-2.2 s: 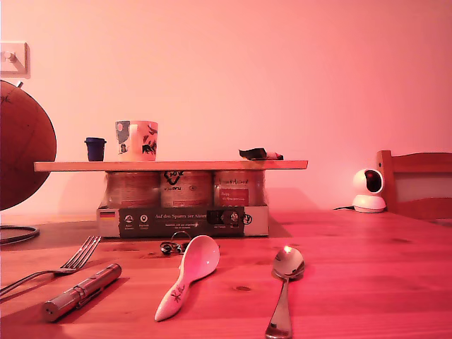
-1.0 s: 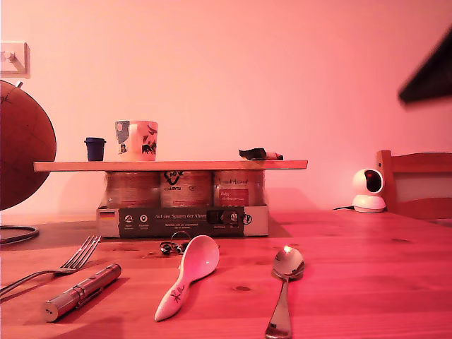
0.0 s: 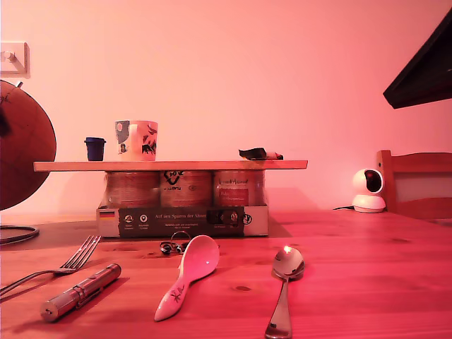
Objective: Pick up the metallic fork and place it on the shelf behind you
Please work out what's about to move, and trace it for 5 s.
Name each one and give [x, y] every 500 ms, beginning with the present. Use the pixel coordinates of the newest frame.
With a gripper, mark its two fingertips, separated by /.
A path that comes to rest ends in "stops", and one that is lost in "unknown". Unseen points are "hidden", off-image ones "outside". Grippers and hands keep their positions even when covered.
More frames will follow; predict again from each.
metal fork: [52, 270] [52, 270] [52, 270] [52, 270] [52, 270] [51, 270] [46, 261] [54, 227] [84, 159] [129, 106] [172, 105]
left gripper: outside outside [47, 238]/[4, 245] [43, 260]/[7, 263] [38, 281]/[10, 282] [29, 286]/[14, 286] [24, 276]/[17, 276] [35, 234]/[28, 233] [74, 160]/[68, 159] [129, 110]/[123, 109] [171, 110]/[166, 110]

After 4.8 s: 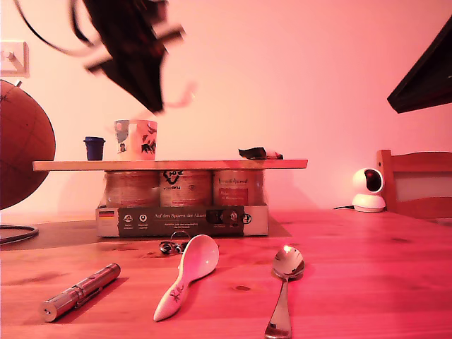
metal fork: [162, 107] [187, 102] [200, 117] [197, 124] [196, 130] [198, 138] [197, 148] [194, 156] stops
left gripper: [160, 112]/[155, 112] [188, 106]/[183, 106] [201, 122]/[197, 122] [198, 128]/[194, 128] [197, 134]/[193, 133] [199, 141]/[195, 140] [201, 146]/[197, 145] [203, 146]/[197, 146] [200, 143]/[195, 142] [193, 132]/[188, 132] [181, 135]/[177, 136]
right gripper: [387, 99]/[398, 113] [389, 101]/[400, 116] [391, 104]/[402, 118] [371, 46]/[377, 55] outside outside outside outside outside outside outside

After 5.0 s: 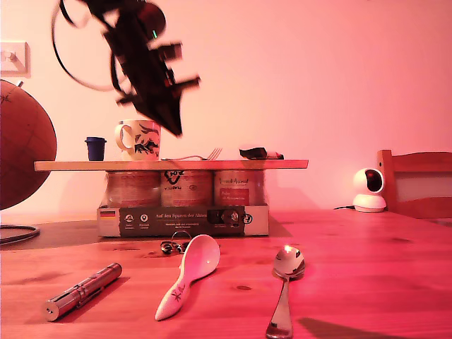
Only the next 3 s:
left gripper: [181, 135]/[177, 136] [160, 77]/[156, 79] outside [147, 46]/[141, 49] outside outside outside
right gripper: outside outside [370, 1]/[375, 5] [374, 2]/[379, 9] [389, 11]/[394, 19] [409, 23]/[414, 32] [430, 35]/[434, 45]

